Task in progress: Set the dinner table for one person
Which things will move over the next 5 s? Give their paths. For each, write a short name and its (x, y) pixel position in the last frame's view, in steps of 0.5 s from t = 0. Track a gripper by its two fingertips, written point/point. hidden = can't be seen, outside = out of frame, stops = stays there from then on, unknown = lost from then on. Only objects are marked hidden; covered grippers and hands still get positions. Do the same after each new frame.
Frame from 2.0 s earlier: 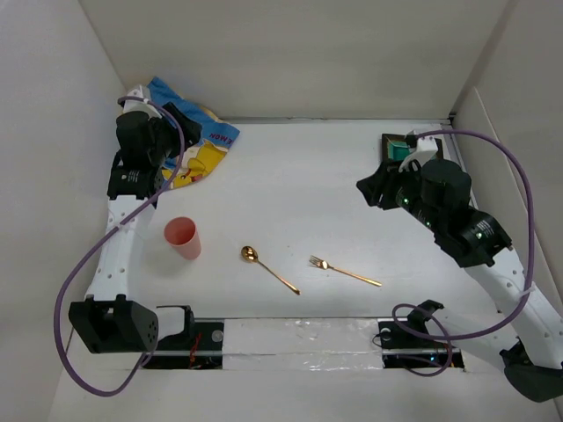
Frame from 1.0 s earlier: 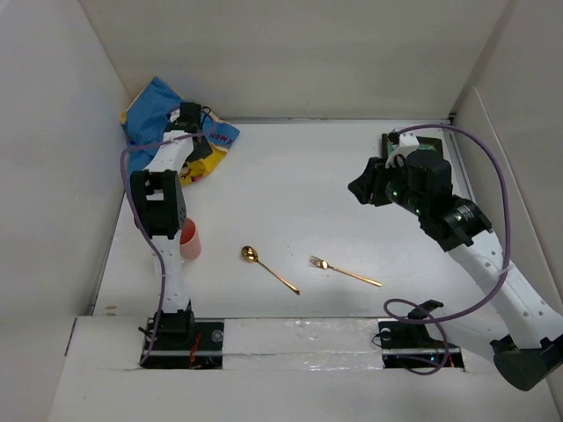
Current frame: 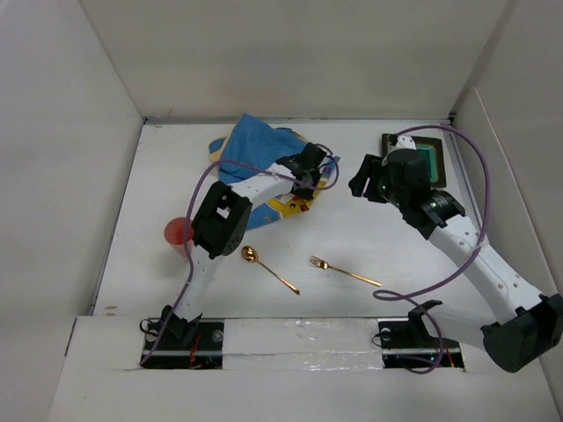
blue Pikachu placemat: (269, 171) (271, 171) (271, 171) (271, 171) (271, 171) (276, 172) (293, 162) (295, 163) (281, 115) (291, 150) (294, 179)
robot's left gripper: (301, 193)/(307, 196) (254, 184)/(276, 181) (236, 236)/(256, 228) (232, 242)/(251, 231) (233, 233)/(250, 220) (240, 222)/(242, 221) (222, 160)/(224, 159) (189, 98)/(191, 96) (185, 74)/(187, 71) (209, 194)/(210, 192) (214, 222)/(215, 220)
robot's right gripper: (351, 182)/(369, 185) (348, 186)/(362, 193) (327, 162)/(340, 169) (328, 164)/(338, 169) (334, 167)/(335, 168) (338, 176)/(338, 176) (356, 150)/(356, 150) (392, 107)/(392, 107) (369, 79)/(369, 79) (360, 206)/(360, 206) (362, 233)/(362, 233)

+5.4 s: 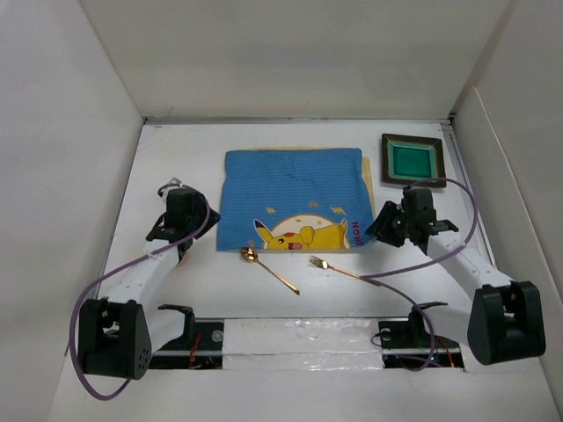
square green plate: (413, 160) (413, 160) (413, 160) (413, 160) (413, 160) (411, 154) (414, 156) (411, 150) (322, 166) (298, 191) (297, 197)
robot's left gripper: (208, 222)/(217, 215) (210, 195)/(219, 190) (236, 199)/(244, 197) (249, 206)/(251, 205) (270, 184)/(283, 184) (270, 184)/(283, 184) (267, 181)/(279, 181) (266, 179)/(278, 178) (252, 174)/(268, 173) (248, 174)/(264, 173) (247, 178)/(263, 178)
robot's right gripper: (365, 232)/(375, 237) (377, 229)/(384, 232) (378, 242)/(378, 242) (381, 220)/(391, 226) (405, 184)/(410, 199) (408, 172)/(408, 183) (417, 164)/(417, 164) (425, 168)/(425, 168) (343, 165)/(343, 165) (322, 193)/(322, 193) (320, 196)/(324, 198)

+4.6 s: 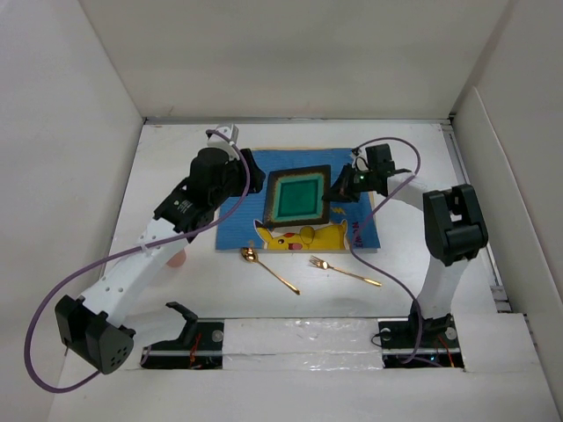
pink cup: (167, 245) (167, 245) (167, 245) (167, 245) (167, 245) (172, 246) (205, 202) (325, 134) (344, 152) (350, 158) (351, 159)
robot's left gripper: (248, 175)/(264, 174) (247, 179)/(262, 178) (245, 163)/(249, 163) (204, 151)/(216, 147) (167, 154)/(183, 147) (176, 162)/(193, 156) (186, 161)/(203, 156) (230, 178)/(245, 175) (236, 179)/(251, 177) (236, 182)/(251, 179) (231, 171)/(243, 169)
robot's right gripper: (322, 198)/(322, 198) (321, 195)/(328, 200) (337, 172)/(337, 172) (244, 179)/(244, 179) (170, 232)/(185, 223) (177, 241)/(186, 237) (206, 209)/(206, 209) (346, 122)/(346, 122) (359, 153)/(359, 153) (361, 156)/(368, 157) (370, 132)/(383, 135)

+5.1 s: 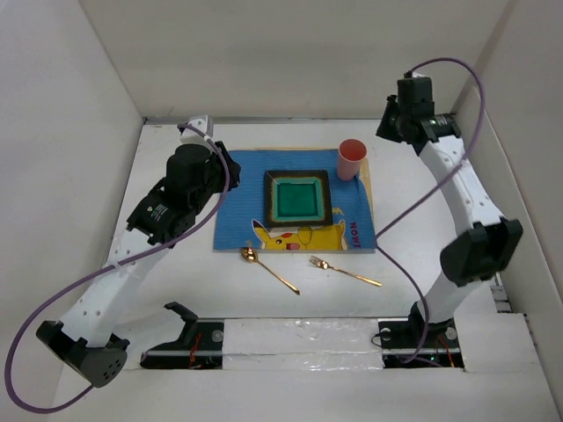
gold spoon: (269, 269) (269, 269) (269, 270) (271, 278) (311, 221) (342, 202) (343, 212) stops
gold fork: (344, 271) (344, 271) (344, 271) (344, 271) (344, 271) (344, 271) (344, 271) (344, 271) (344, 271) (344, 271) (306, 274)
robot's left gripper: (232, 167)/(239, 165) (226, 152)/(233, 151) (221, 151)/(231, 150) (220, 154)/(230, 152) (230, 158)/(239, 157) (236, 166)/(245, 165) (239, 166)/(248, 165) (238, 166)/(247, 165) (234, 153)/(243, 152) (232, 153)/(242, 152) (224, 154)/(234, 152)
robot's right gripper: (378, 131)/(380, 131) (283, 255)/(292, 250) (262, 275)/(271, 267) (266, 276)/(266, 276) (310, 203)/(310, 203) (346, 196)/(346, 196) (344, 207)/(345, 207) (346, 207)/(346, 207) (329, 278)/(347, 271) (336, 271)/(348, 267) (312, 285)/(312, 285)

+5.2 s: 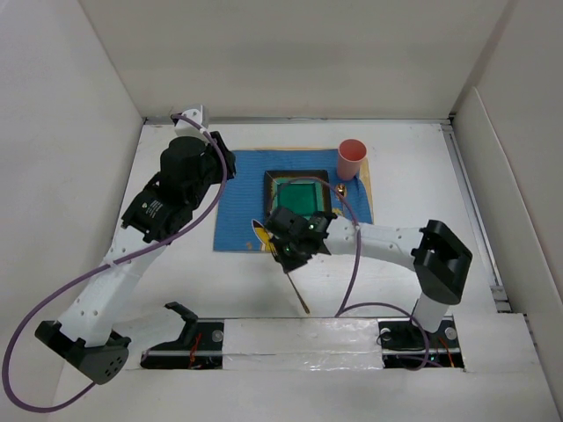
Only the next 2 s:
gold fork: (288, 276) (258, 232) (247, 211) stops
robot's left gripper: (223, 156)/(233, 154) (222, 157)/(232, 155) (224, 169)/(235, 168) (207, 167)/(238, 162) (182, 141)/(219, 131)
robot's right gripper: (286, 269)/(286, 269) (250, 205)/(250, 205) (245, 198)/(249, 199) (242, 182)/(269, 183) (389, 119)/(416, 129)

